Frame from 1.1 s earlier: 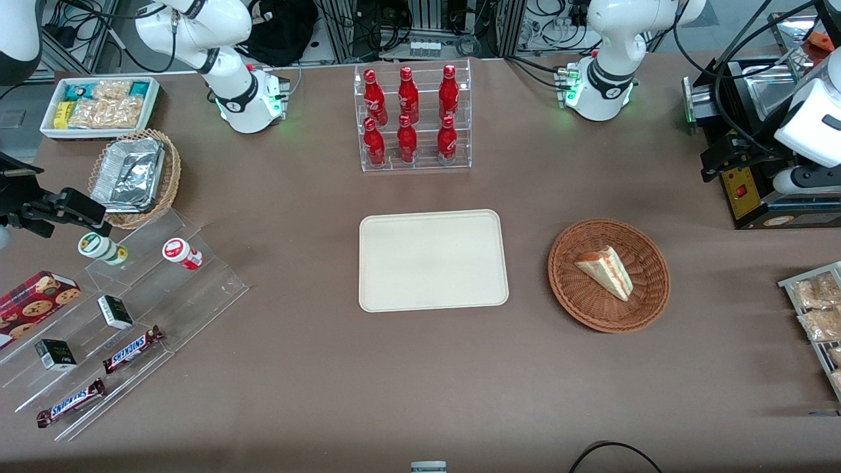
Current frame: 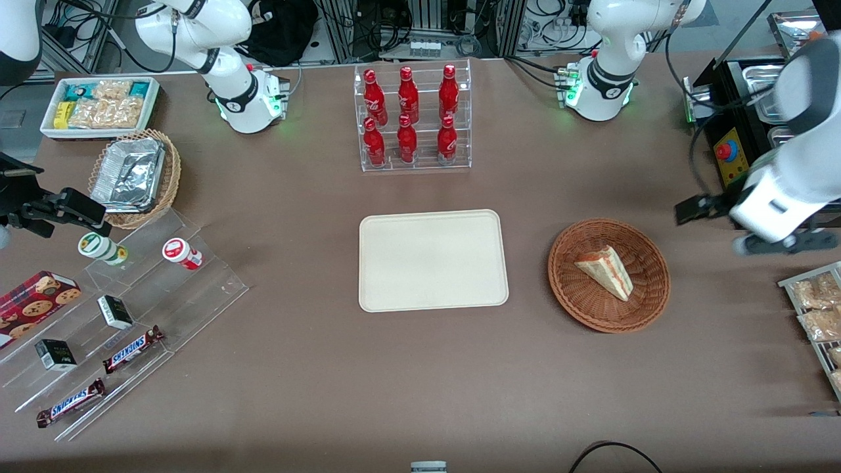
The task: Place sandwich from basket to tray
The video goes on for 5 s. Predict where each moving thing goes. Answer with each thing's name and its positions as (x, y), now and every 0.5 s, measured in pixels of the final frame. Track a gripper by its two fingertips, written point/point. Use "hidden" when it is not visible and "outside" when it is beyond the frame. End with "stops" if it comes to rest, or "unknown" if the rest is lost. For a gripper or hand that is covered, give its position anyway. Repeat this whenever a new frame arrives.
triangular sandwich: (606, 272) (606, 272) (606, 272) (606, 272) (606, 272) (606, 272) (612, 275) (550, 270) (474, 268) (457, 267) (439, 266)
gripper: (680, 220)/(729, 216) (615, 259)/(652, 247) (603, 268)/(630, 247) (604, 270)/(624, 244) (598, 271)/(618, 245) (598, 271)/(609, 257) (617, 266)/(621, 261) (546, 256)/(552, 253) (463, 248)/(469, 247) (434, 254)/(440, 253) (435, 254)/(440, 253)

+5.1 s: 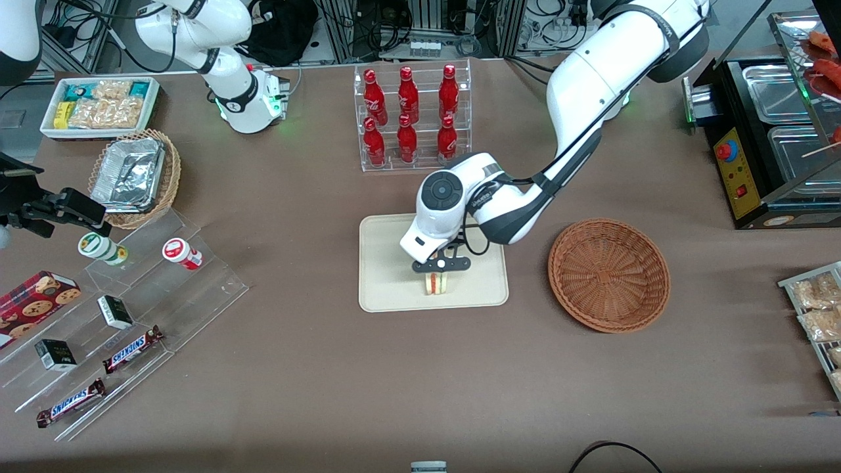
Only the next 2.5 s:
gripper: (433, 252)/(438, 251) (424, 250)/(442, 249) (436, 258)/(475, 249) (539, 238)/(581, 218) (639, 199)/(690, 187) (702, 182)/(757, 181)

